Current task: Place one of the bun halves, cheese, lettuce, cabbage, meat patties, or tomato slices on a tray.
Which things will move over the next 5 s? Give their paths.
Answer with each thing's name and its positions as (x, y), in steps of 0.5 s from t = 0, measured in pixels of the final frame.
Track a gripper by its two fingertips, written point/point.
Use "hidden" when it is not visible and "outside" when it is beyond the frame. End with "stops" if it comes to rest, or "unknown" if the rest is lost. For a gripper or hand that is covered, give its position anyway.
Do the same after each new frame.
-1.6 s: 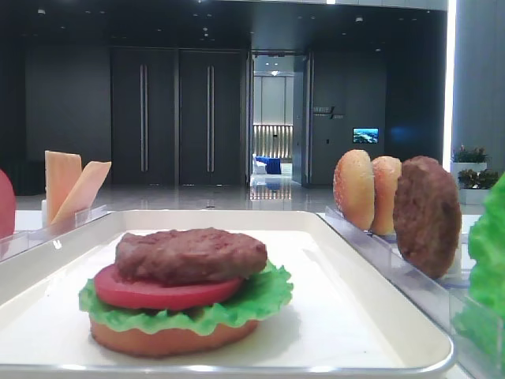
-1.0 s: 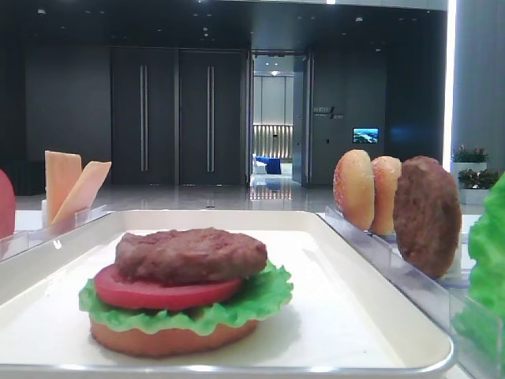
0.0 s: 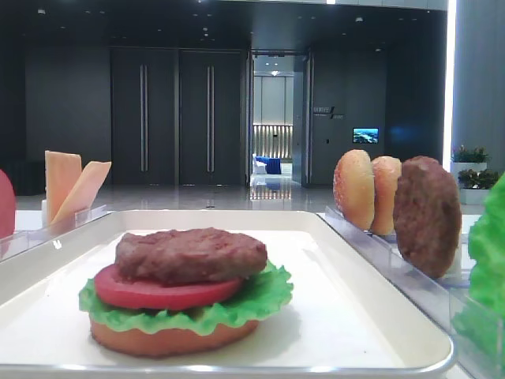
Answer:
black robot gripper: outside outside outside outside outside outside outside (11, 102)/(30, 102) (59, 102)/(95, 101) (77, 128)/(113, 128) (77, 163)/(113, 164)

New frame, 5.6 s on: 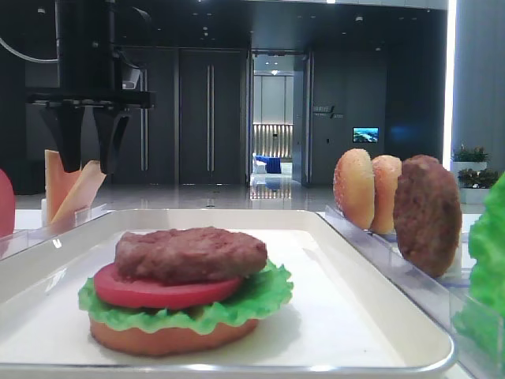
orange cheese slice: (80, 197) (80, 197) (80, 194) (84, 183) (101, 144) (117, 105) (104, 81) (78, 91) (70, 134) (118, 147) (191, 133)
black robot gripper: (72, 171)/(108, 172) (74, 170)/(104, 172) (85, 168)/(92, 170) (88, 157)/(95, 159) (101, 116)/(108, 118) (114, 75)/(121, 78) (103, 46)/(110, 49) (79, 50)/(88, 52) (70, 86)/(81, 87) (113, 96)/(124, 96) (180, 82)/(191, 81)

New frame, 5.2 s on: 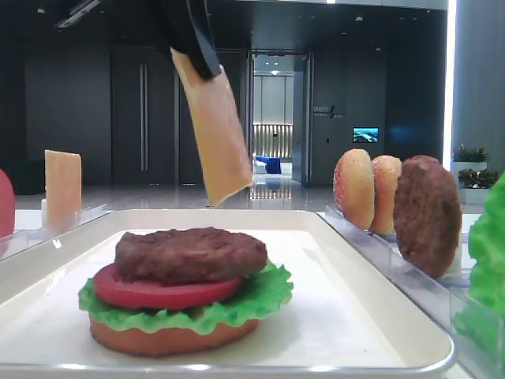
orange cheese slice: (214, 129) (209, 174) (220, 171) (231, 160) (245, 147) (227, 161) (203, 181) (191, 189) (163, 224) (151, 240) (151, 240)
black robot gripper: (201, 77)/(212, 76) (179, 124)/(192, 119) (191, 118)/(203, 112) (204, 106)/(216, 100) (215, 96)/(226, 89) (198, 109)/(209, 103) (176, 126)/(188, 122) (159, 138)/(172, 132) (93, 170)/(145, 149) (73, 151)/(150, 120) (30, 100)/(94, 74)

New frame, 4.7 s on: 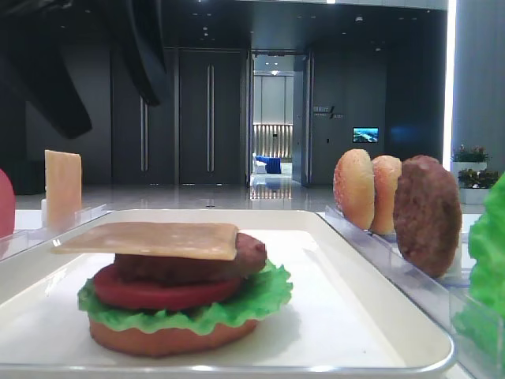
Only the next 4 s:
black robot gripper: (79, 133)/(158, 102) (3, 81)/(58, 59) outside outside outside outside outside outside outside

